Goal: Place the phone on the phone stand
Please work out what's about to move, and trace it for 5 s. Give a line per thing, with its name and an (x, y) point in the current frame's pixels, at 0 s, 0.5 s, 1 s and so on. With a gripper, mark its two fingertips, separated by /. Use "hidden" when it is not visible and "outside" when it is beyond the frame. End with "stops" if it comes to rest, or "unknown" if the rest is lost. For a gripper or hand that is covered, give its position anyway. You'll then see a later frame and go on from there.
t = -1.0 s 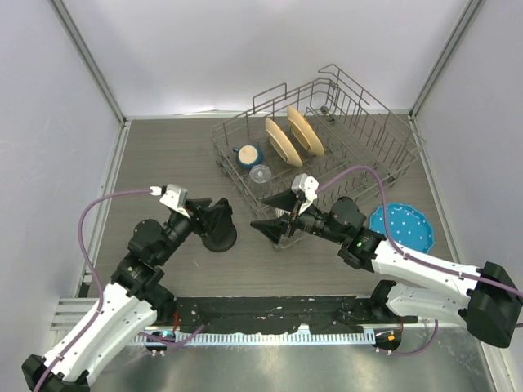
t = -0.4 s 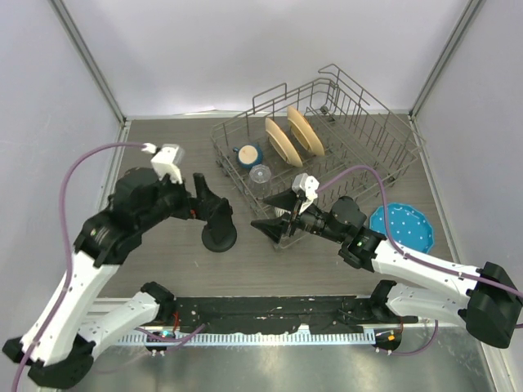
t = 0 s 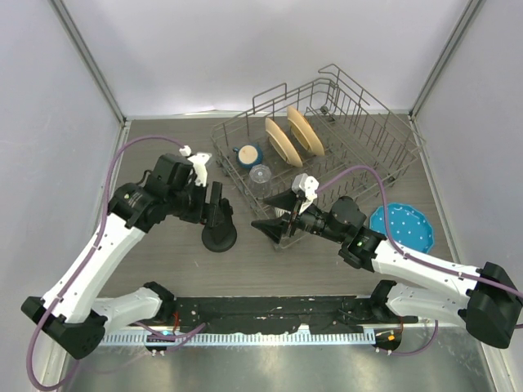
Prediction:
black phone stand with round base: (220, 226) (217, 224) (208, 222) (188, 224) (134, 228) (107, 244) (116, 252) (109, 260) (110, 265) (110, 269) (110, 269)
robot's left gripper: (201, 213)/(223, 218) (209, 210)/(219, 212) (206, 207)/(209, 208) (186, 207)/(189, 206) (126, 200)/(128, 198) (90, 220)/(92, 217) (91, 229)/(91, 226) (84, 238)/(84, 235) (86, 245)/(86, 241) (88, 244)/(88, 241) (91, 254)/(94, 232)

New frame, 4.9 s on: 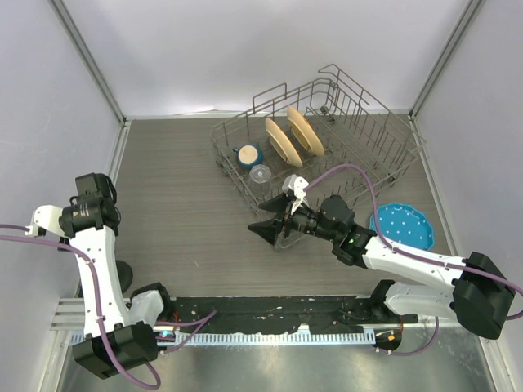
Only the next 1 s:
robot's left gripper: (91, 251)/(93, 234) (87, 257)/(94, 222) (103, 232)/(117, 198)

